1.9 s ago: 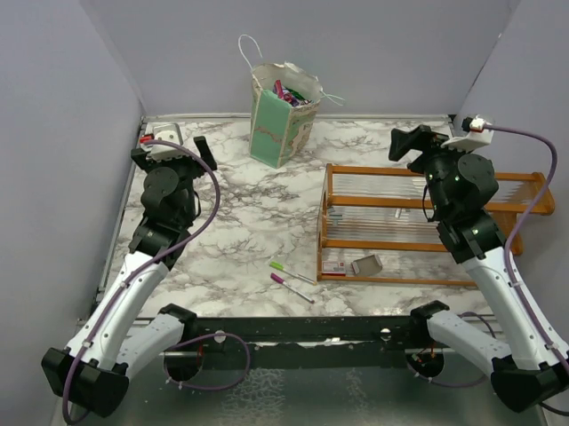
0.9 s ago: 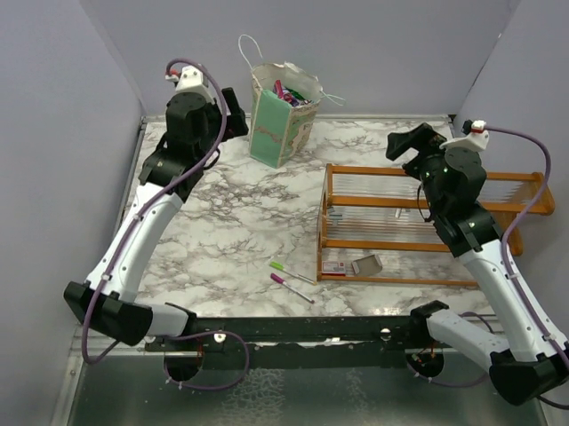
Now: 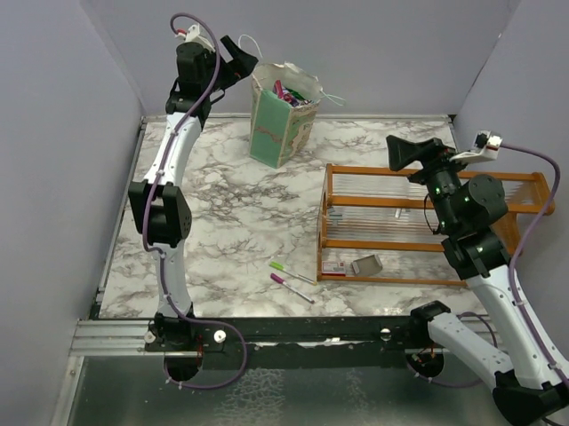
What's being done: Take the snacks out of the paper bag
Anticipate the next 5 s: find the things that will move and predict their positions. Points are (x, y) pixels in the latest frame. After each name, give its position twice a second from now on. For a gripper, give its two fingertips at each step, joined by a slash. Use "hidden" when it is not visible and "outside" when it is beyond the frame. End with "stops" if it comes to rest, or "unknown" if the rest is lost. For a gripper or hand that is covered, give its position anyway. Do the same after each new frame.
green paper bag: (284, 114) (284, 114) (284, 114) (284, 114) (284, 114) (284, 114) (279, 117) (259, 128) (232, 159) (227, 171) (227, 190)
purple snack packet: (283, 94) (283, 94) (283, 94) (283, 94) (283, 94) (283, 94) (276, 98) (249, 112) (227, 144) (216, 166) (214, 184)
blue candy packet: hidden hidden hidden hidden hidden hidden hidden (273, 99) (230, 127) (220, 140) (232, 157)
robot's left gripper: (232, 71)/(253, 58) (240, 72)/(253, 59) (244, 64)/(252, 52) (243, 55)/(247, 48) (243, 54)/(245, 48) (248, 58)/(249, 56) (244, 64)/(244, 63) (227, 98)/(227, 98) (221, 142)/(221, 142) (215, 176)/(216, 176) (200, 201)/(200, 201)
robot's right gripper: (392, 135)/(418, 143) (390, 142)/(421, 142) (397, 150)/(429, 148) (396, 150)/(429, 148) (397, 149)/(430, 147) (396, 148)/(429, 146) (377, 143)/(409, 139) (343, 140)/(367, 135) (299, 129)/(320, 126) (235, 124)/(257, 119) (222, 135)/(244, 130)

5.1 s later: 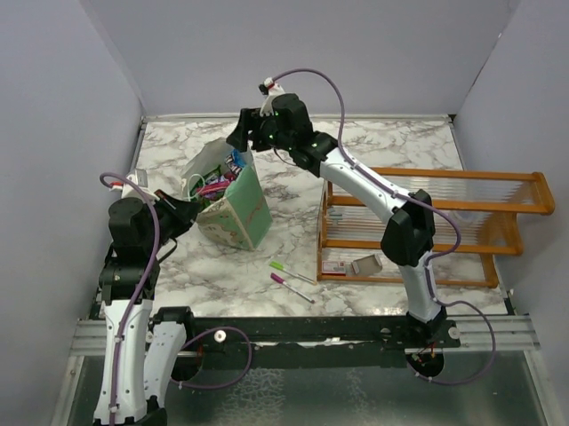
green paper bag: (227, 194) (227, 194) (227, 194) (227, 194) (228, 192) (241, 177) (273, 153) (274, 164) (273, 176) (276, 175) (278, 173)
purple snack packet: (214, 188) (214, 188) (214, 188) (214, 188) (215, 187) (227, 178) (253, 158) (253, 172) (255, 192) stops
green and yellow candy packet: (213, 180) (213, 180) (213, 180) (213, 180) (215, 179) (227, 167) (258, 146) (252, 161) (251, 185) hidden hidden
blue candy packet: (236, 162) (236, 162) (236, 162) (236, 162) (237, 160) (243, 153) hidden hidden (271, 182) (273, 179) (276, 176)
robot's left gripper: (199, 204)/(200, 204) (199, 205)/(200, 205) (199, 206)/(199, 206) (197, 207)/(198, 207) (195, 205)/(196, 205) (197, 199)/(213, 187) (187, 192)/(212, 176) (201, 196)/(229, 189) (216, 203)/(239, 197) (248, 202)/(266, 201) (256, 183)/(267, 182)
robot's right gripper: (227, 141)/(246, 137) (228, 142)/(243, 140) (226, 128)/(237, 126) (216, 125)/(227, 124) (220, 113)/(221, 112) (246, 96)/(246, 96) (266, 83)/(266, 82) (230, 140)/(230, 140) (255, 123)/(255, 123) (261, 114)/(261, 114) (263, 114)/(263, 114)

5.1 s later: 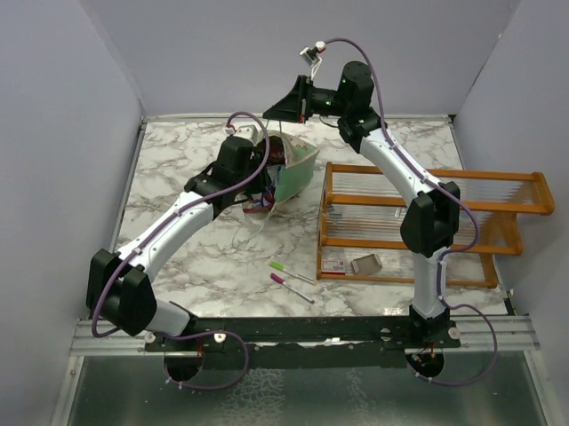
purple snack packet: (260, 193) (260, 193) (260, 193) (241, 193) (204, 209) hidden (159, 153) (164, 158) (168, 164) stops
robot's left gripper: (259, 181)/(270, 181) (266, 184)/(275, 184) (265, 184)/(265, 184) (237, 193)/(238, 193) (197, 212)/(197, 212) (178, 195)/(178, 195) (170, 159)/(170, 159) (170, 156)/(172, 155) (155, 167)/(184, 153) (203, 221)/(227, 208) (248, 220)/(262, 208)

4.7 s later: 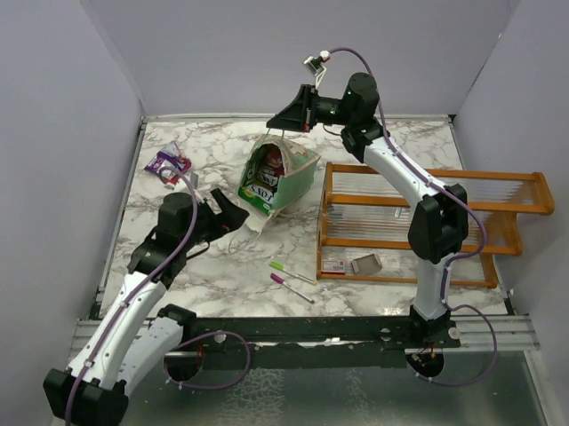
green and yellow candy packet: (258, 191) (260, 191) (261, 191) (262, 190) (260, 179) (252, 168) (217, 158) (191, 158) (176, 168) (166, 175) (162, 196)
blue candy packet: hidden hidden hidden hidden hidden (272, 193) (266, 203) (262, 209) stops
robot's left gripper: (225, 223)/(247, 212) (257, 208)/(268, 196) (262, 212)/(272, 197) (267, 212)/(275, 199) (268, 201)/(269, 200) (260, 183)/(261, 182) (237, 160)/(238, 159) (188, 185)/(189, 185) (205, 184)/(206, 183) (175, 190)/(176, 190) (170, 200)/(171, 199)

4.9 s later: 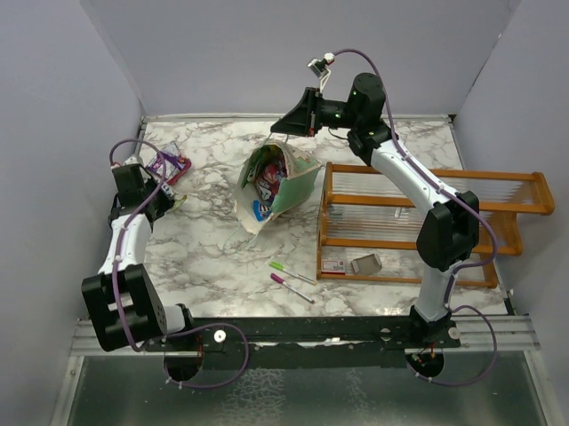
green and yellow candy packet: (163, 194) (157, 202) stops
blue candy packet: (262, 209) (262, 209) (262, 209) (263, 210) (263, 212) (263, 212) (262, 211) hidden hidden (262, 198) (242, 190)
robot's left gripper: (171, 199)/(172, 199) (156, 210)/(163, 204) (149, 210)/(170, 193) (214, 209)/(231, 204) (269, 203)/(273, 204) (261, 205)/(267, 206) (253, 198)/(270, 199) (252, 203)/(271, 204) (260, 204)/(264, 205) (255, 197)/(258, 197) (235, 188)/(237, 188)

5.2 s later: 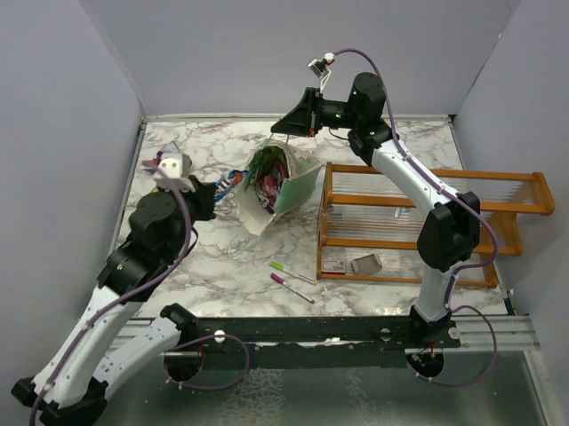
blue candy packet: (228, 184) hidden hidden (159, 174) (161, 177) stops
robot's left gripper: (211, 184)/(214, 184) (184, 202)/(186, 201) (167, 191)/(169, 190) (148, 180)/(150, 179) (153, 179)/(155, 177) (145, 187)/(161, 173) (187, 205)/(205, 194) (221, 212)/(235, 206) (257, 200)/(269, 196) (261, 189)/(276, 183) (266, 189)/(283, 180)

